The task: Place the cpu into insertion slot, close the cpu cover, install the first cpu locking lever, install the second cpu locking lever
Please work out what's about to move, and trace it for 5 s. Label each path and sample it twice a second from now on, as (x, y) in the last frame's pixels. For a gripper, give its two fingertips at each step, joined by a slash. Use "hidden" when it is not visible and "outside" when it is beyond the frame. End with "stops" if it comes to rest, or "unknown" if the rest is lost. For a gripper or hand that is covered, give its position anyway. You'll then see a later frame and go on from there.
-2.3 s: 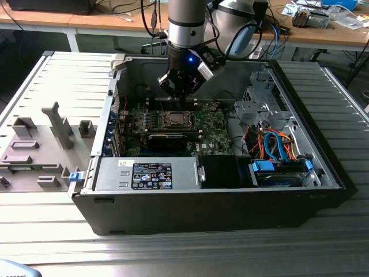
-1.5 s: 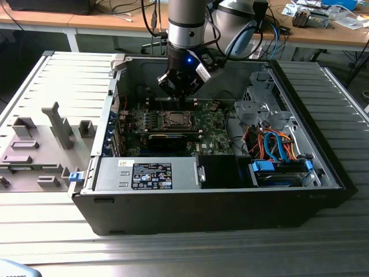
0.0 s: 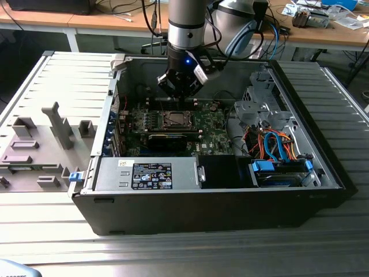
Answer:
gripper: (181, 109)/(181, 109) (181, 110)/(181, 110) (181, 110)/(180, 110) (181, 110)/(180, 110) (180, 110)/(179, 110) (177, 110)/(176, 110) (176, 109)/(175, 109) (174, 109)/(174, 109) (173, 109)/(173, 109) (171, 109)/(171, 109) (169, 109)/(169, 109)

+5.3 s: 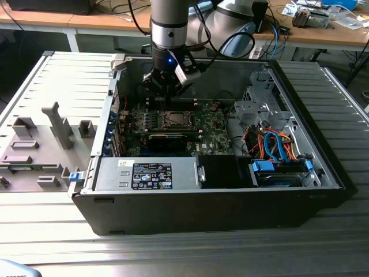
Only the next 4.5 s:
gripper: (168, 109)/(168, 109) (167, 109)/(167, 109) (166, 109)/(165, 109) (165, 108)/(165, 108) (163, 108)/(163, 108) (160, 108)/(160, 108) (158, 106)/(158, 106) (156, 103)/(156, 103) (154, 101)/(154, 101) (154, 99)/(154, 99)

